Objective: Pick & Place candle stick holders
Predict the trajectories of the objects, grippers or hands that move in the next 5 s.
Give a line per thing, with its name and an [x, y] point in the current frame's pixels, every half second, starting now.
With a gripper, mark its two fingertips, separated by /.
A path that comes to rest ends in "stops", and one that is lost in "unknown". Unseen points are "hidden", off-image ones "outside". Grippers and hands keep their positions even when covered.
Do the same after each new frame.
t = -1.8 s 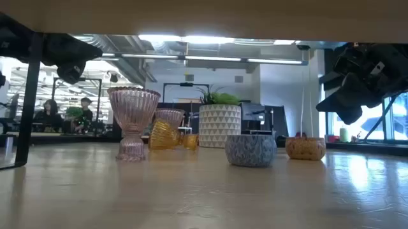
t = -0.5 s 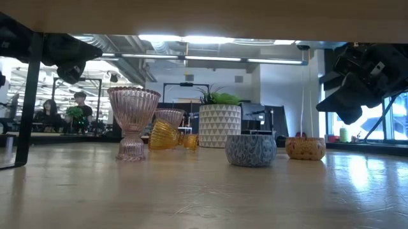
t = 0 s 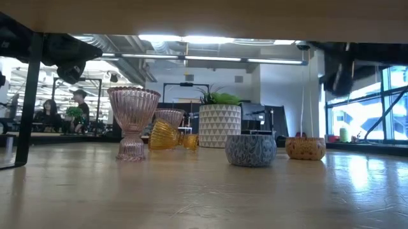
left gripper: [101, 54]/[101, 51] [101, 54]/[101, 51] outside outside outside outside outside outside [120, 87]/[135, 81] [121, 95]/[137, 89] [122, 106]/[135, 100]

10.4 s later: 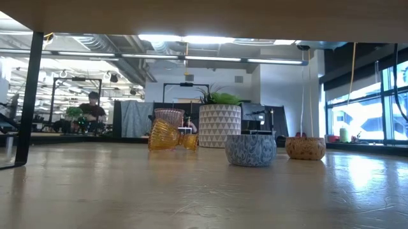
right gripper: outside outside outside outside outside outside [313, 69]/[325, 83] [316, 73]/[326, 87] [320, 75]/[327, 89] [321, 79]/[326, 90] [316, 81]/[323, 90]

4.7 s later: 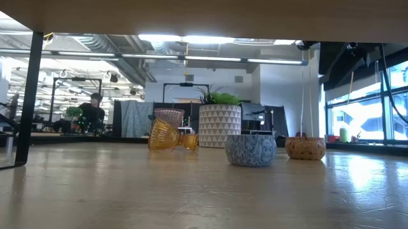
left gripper: outside outside outside [161, 47]/[164, 39] [161, 48]/[164, 40] [161, 47]/[164, 39] [161, 46]/[164, 38] [161, 45]/[164, 38] [161, 45]/[164, 38] [159, 48]/[162, 40] [153, 53]/[158, 47]
right gripper: [321, 81]/[326, 90] [313, 81]/[321, 90] [305, 82]/[315, 93] [311, 102]/[322, 113] [306, 123]/[318, 131] [301, 133]/[311, 138] [306, 141]/[313, 143] [310, 143]/[314, 144] [312, 141]/[316, 142] [313, 140]/[317, 141] outside

